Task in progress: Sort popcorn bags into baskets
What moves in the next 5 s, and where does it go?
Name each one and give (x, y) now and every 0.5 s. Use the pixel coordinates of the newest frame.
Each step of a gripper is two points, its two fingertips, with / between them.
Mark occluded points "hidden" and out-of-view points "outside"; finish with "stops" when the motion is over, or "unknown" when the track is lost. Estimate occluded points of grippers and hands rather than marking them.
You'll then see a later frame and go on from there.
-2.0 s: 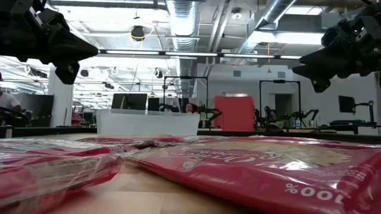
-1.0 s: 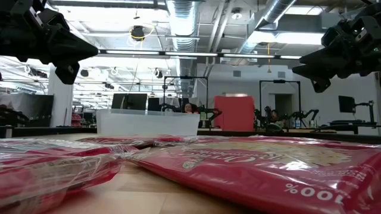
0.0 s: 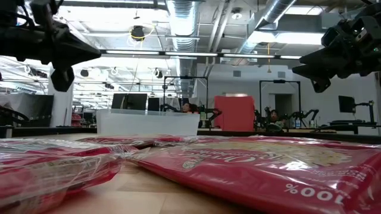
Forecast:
red popcorn bag: (128, 143) (128, 143) (128, 143) (128, 143) (128, 143) (128, 143) (128, 143) (128, 143) (127, 143) (122, 143) (119, 139)
robot's left gripper: (100, 54)/(100, 54) (101, 61)/(101, 61) (100, 64)/(100, 64) (99, 7)/outside (103, 7)/outside (72, 84)/(93, 68) (86, 124)/(108, 106) (100, 144)/(124, 125) (104, 142)/(128, 123) (105, 142)/(128, 123) (109, 140)/(132, 120)
robot's right gripper: (299, 64)/(293, 74) (292, 72)/(289, 78) (289, 71)/(288, 79) (291, 50)/(289, 66) (282, 29)/(281, 46) (273, 77)/(279, 89) (256, 87)/(260, 97) (210, 93)/(212, 99) (179, 123)/(180, 124) (172, 148)/(172, 148) (162, 139)/(162, 139)

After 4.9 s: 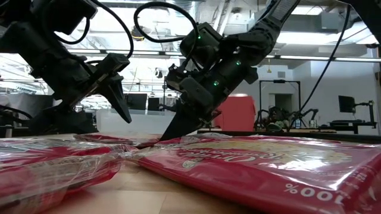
red popcorn bag: (118, 141) (119, 133) (125, 117) (147, 73) (148, 88) (152, 108) (155, 117) (157, 123) (158, 130) stops
translucent plastic basket: (148, 126) (148, 126) (148, 126) (148, 126) (148, 126) (149, 126) (150, 126) (152, 126) (153, 125) (153, 125) (156, 124)
robot's left gripper: (109, 140)/(131, 120) (116, 134)/(127, 124) (128, 116)/(130, 114) (145, 57)/(146, 56) (143, 87)/(145, 86) (150, 106)/(151, 105) (157, 121)/(164, 116) (159, 117)/(176, 102) (158, 111)/(176, 98) (140, 123)/(158, 117) (149, 126)/(149, 125)
robot's right gripper: (162, 139)/(162, 140) (161, 138)/(161, 139) (177, 116)/(177, 117) (206, 54)/(206, 55) (219, 54)/(219, 55) (219, 54)/(219, 55) (219, 54)/(219, 55) (218, 53)/(219, 55) stops

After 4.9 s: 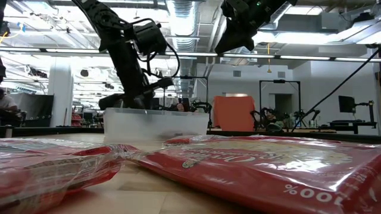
red popcorn bag: (161, 131) (161, 121) (162, 132) (162, 132) (162, 132) (162, 132) (162, 132) (165, 132) (170, 132) (174, 132) (174, 132)
translucent plastic basket: (156, 125) (155, 117) (155, 125) stops
robot's left gripper: (150, 123)/(151, 123) (145, 129)/(145, 129) (154, 104)/(154, 104) (126, 77)/(126, 77) (109, 72)/(109, 72) (86, 61)/(86, 61) (82, 61)/(82, 61) (80, 61)/(80, 61) (79, 63)/(79, 63) (79, 63)/(79, 63) (78, 60)/(83, 58)
robot's right gripper: (216, 51)/(217, 53) (201, 55)/(202, 56) (185, 62)/(186, 63) (160, 95)/(161, 96) (153, 106)/(153, 106) (142, 102)/(142, 102) (141, 114)/(141, 114) (149, 119)/(149, 119) (158, 135)/(158, 135) (164, 130)/(164, 130) (186, 78)/(186, 79)

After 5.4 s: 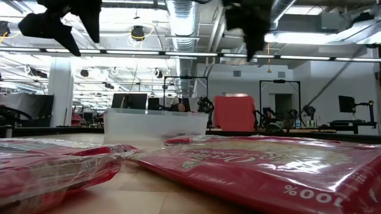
red popcorn bag: (206, 141) (206, 141) (204, 141) (197, 141) (193, 133) (185, 97) (178, 61) (164, 85) (149, 109) (141, 125) (142, 130)
robot's left gripper: (83, 55)/(100, 43) (118, 110)/(140, 101) (149, 147)/(173, 137) (164, 146)/(189, 134) (177, 142)/(189, 135) (195, 126)/(195, 126) (170, 54)/(170, 54) (126, 79)/(126, 79) (125, 105)/(125, 105) (127, 112)/(136, 108) (140, 75)/(154, 62)
robot's right gripper: (249, 61)/(249, 62) (246, 110)/(246, 110) (234, 138)/(235, 138) (219, 141)/(219, 141) (216, 144)/(216, 144) (219, 126)/(219, 126) (228, 67)/(228, 68) (223, 82)/(224, 83) (222, 88)/(222, 88) (220, 86)/(220, 87) (240, 93)/(240, 94)

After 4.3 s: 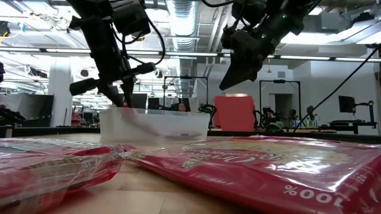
red popcorn bag: (141, 123) (142, 128) (143, 133) stops
red popcorn bag: (271, 141) (271, 141) (271, 141) (232, 141) (211, 141) (208, 141) (191, 141) (182, 141) (181, 141) (173, 138) (174, 120)
red Orville Redenbacher's popcorn bag: (268, 168) (268, 169) (268, 169) (266, 170) (265, 171) (265, 171) (261, 173) stops
robot's left gripper: (128, 112)/(132, 111) (125, 102)/(141, 94) (132, 48)/(144, 33) (129, 93)/(144, 81) (149, 105)/(162, 93) (153, 110)/(167, 99) (153, 126)/(167, 117) (159, 145)/(183, 128) (161, 145)/(186, 126) (166, 144)/(187, 128) (181, 131)/(182, 129)
robot's right gripper: (221, 87)/(221, 88) (215, 80)/(216, 81) (311, 136)/(311, 136) (264, 141)/(264, 141) (237, 112)/(237, 112) (245, 137)/(245, 137) (221, 137)/(221, 136) (213, 130)/(213, 130) (238, 139)/(238, 139) (209, 142)/(209, 142) (217, 102)/(217, 102)

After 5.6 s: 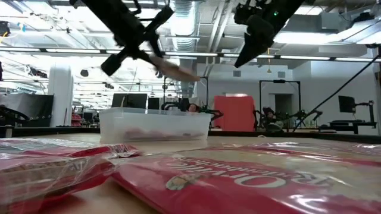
red popcorn bag: (173, 70) (167, 100) (173, 116) (175, 120) (175, 122) (174, 125) (174, 128) (176, 128) (177, 128) (179, 128) (181, 129)
robot's left gripper: (168, 70)/(168, 70) (160, 96)/(161, 96) (165, 110)/(167, 108) (166, 113)/(179, 102) (162, 112)/(177, 101) (151, 115)/(162, 109) (151, 122)/(151, 122) (153, 123)/(153, 123) (149, 109)/(149, 109) (131, 103)/(131, 103) (116, 102)/(116, 102)
robot's right gripper: (236, 65)/(236, 65) (233, 70)/(234, 70) (231, 69)/(231, 69) (230, 68)/(230, 68) (229, 66)/(229, 67) (227, 65)/(227, 65) (227, 65)/(227, 65) (227, 65)/(227, 65) (201, 58)/(201, 58) (164, 92)/(164, 92) (154, 113)/(154, 113)

